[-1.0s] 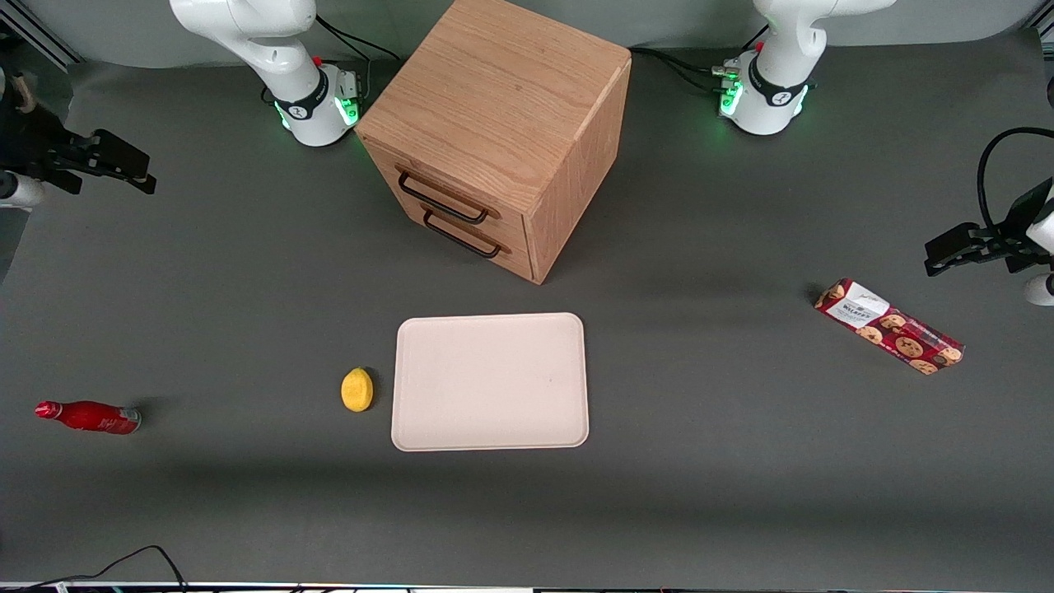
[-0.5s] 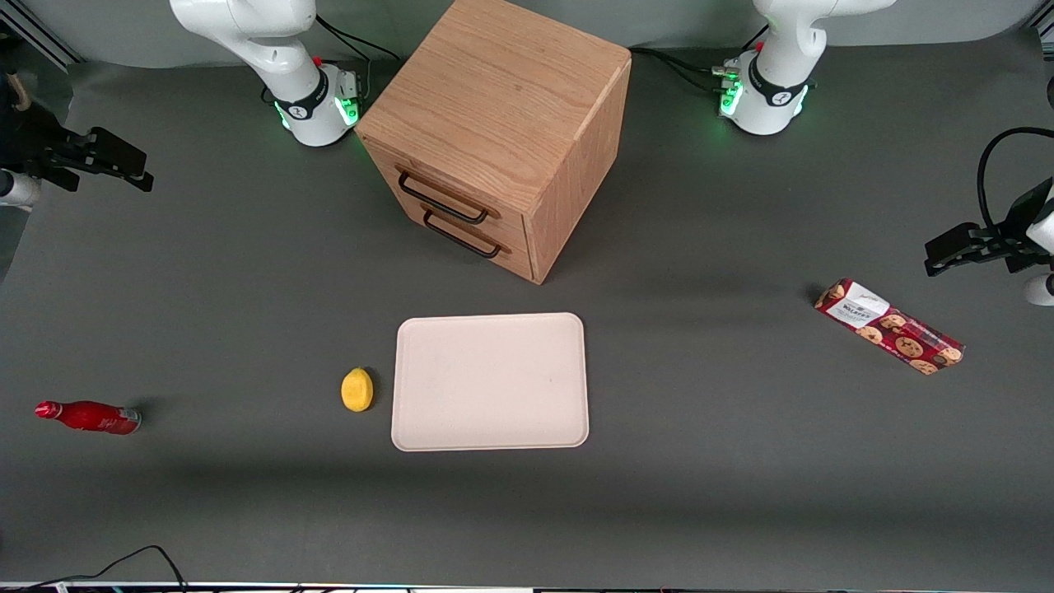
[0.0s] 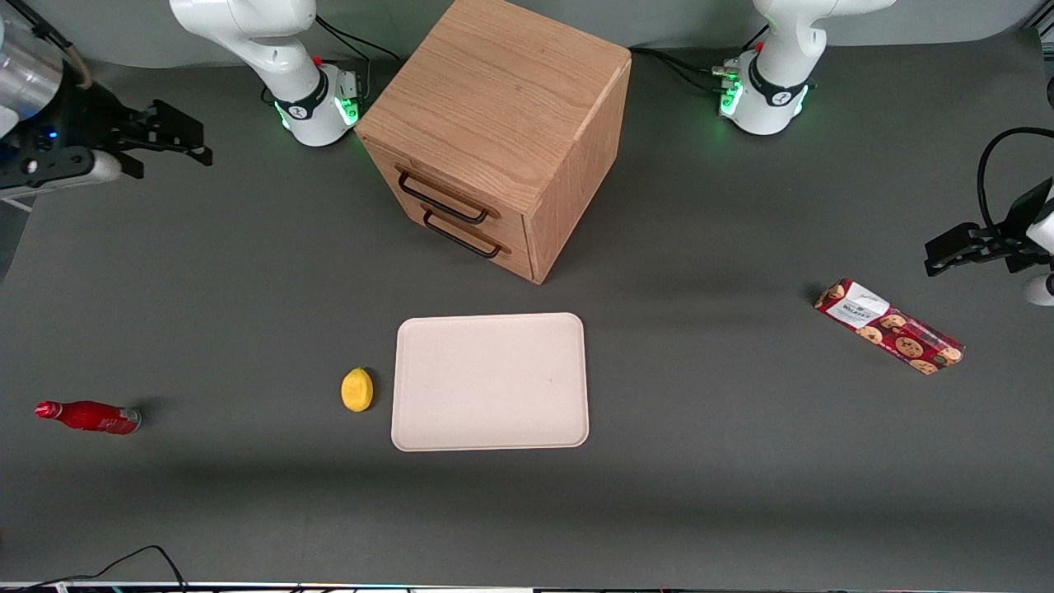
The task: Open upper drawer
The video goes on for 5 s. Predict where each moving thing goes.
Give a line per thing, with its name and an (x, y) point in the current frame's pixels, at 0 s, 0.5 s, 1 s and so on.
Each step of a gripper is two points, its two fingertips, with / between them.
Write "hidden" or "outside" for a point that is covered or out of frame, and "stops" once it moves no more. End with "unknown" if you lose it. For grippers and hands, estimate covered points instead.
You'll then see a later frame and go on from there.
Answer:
wooden upper drawer with black handle: (486, 137) (486, 137) (486, 137) (486, 137) (486, 137) (486, 137) (486, 137) (484, 138) (476, 153) (459, 178) (447, 198)
gripper: (148, 171)/(211, 159) (248, 156)/(308, 129) (325, 191)/(363, 142) (396, 237)/(425, 189) (414, 242)/(441, 198) (414, 240)/(442, 197) (421, 238)/(448, 196) (420, 247)/(448, 206) (408, 263)/(437, 224) (393, 292)/(423, 253) (372, 317)/(401, 278)

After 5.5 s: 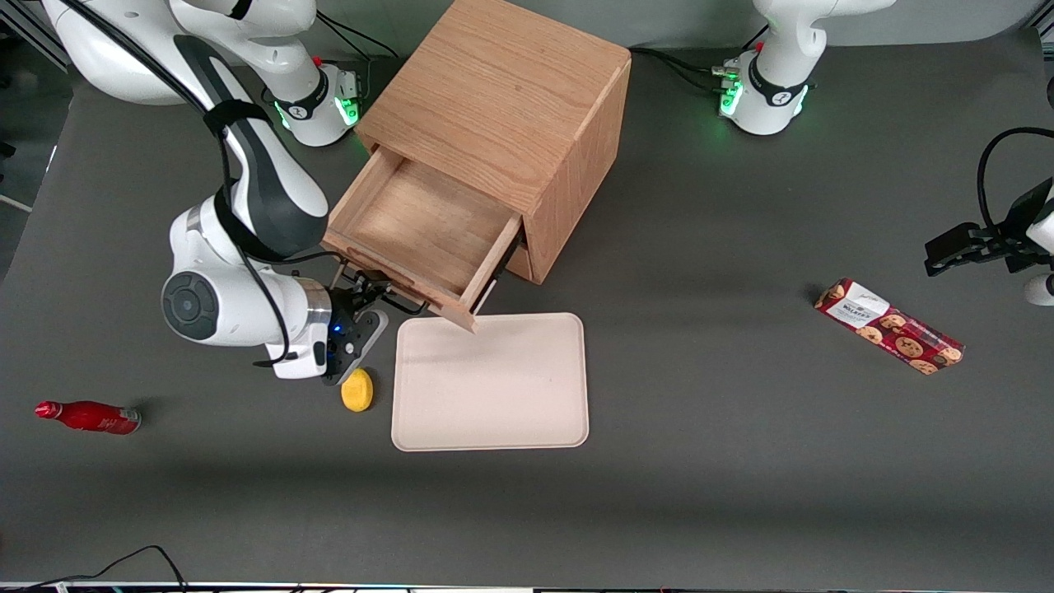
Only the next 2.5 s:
wooden upper drawer with black handle: (435, 217) (420, 240) (408, 256) stops
gripper: (362, 335)/(391, 295) (337, 357)/(366, 315) (315, 366)/(343, 322) (259, 319)/(302, 273) (172, 136)/(235, 104) (120, 120)/(186, 104)

